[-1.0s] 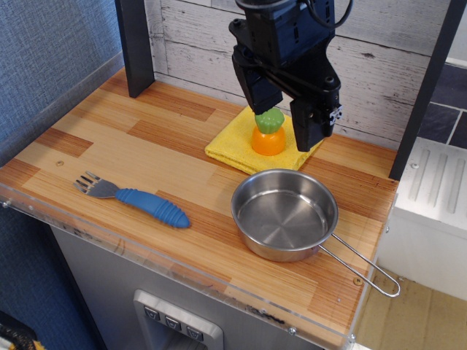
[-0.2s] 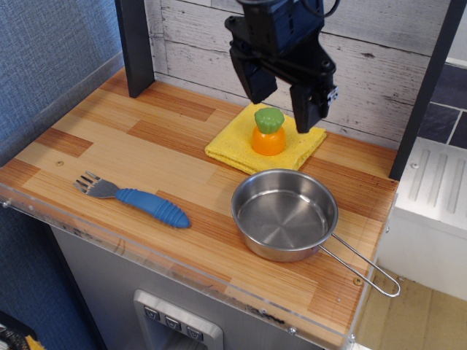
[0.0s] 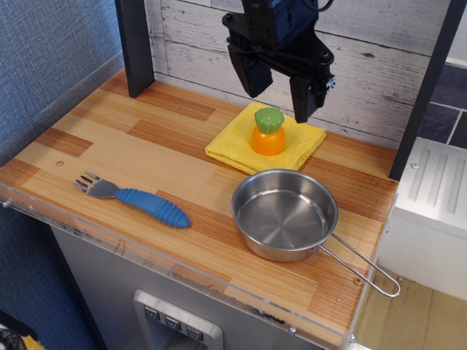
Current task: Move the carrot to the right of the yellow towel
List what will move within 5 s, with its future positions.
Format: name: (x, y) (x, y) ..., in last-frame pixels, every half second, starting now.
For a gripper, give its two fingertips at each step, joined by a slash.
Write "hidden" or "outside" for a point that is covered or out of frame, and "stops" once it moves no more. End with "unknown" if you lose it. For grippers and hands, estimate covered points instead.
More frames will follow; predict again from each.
orange toy carrot with green top: (269, 133) (269, 133) (269, 133) (269, 133) (269, 133) (265, 132) (265, 131) (273, 106) (304, 97) (346, 118) (348, 148)
black robot gripper: (256, 96)/(301, 121) (245, 84)/(289, 109) (239, 91)/(282, 117) (242, 103)/(284, 129) (242, 119)/(283, 144) (243, 129)/(275, 148) (244, 131)/(274, 147) (252, 104)/(283, 122) (281, 93)/(312, 113) (321, 112)/(352, 135) (325, 141)/(353, 165)

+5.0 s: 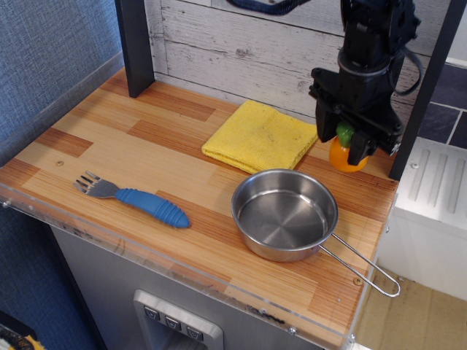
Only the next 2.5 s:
orange toy carrot with green top: (348, 148) (339, 165) (343, 168) stops
black robot gripper: (325, 141)/(353, 165) (316, 157)/(344, 182) (310, 163)/(347, 191) (314, 158)/(352, 190) (318, 125)/(358, 157) (325, 85)/(370, 120)

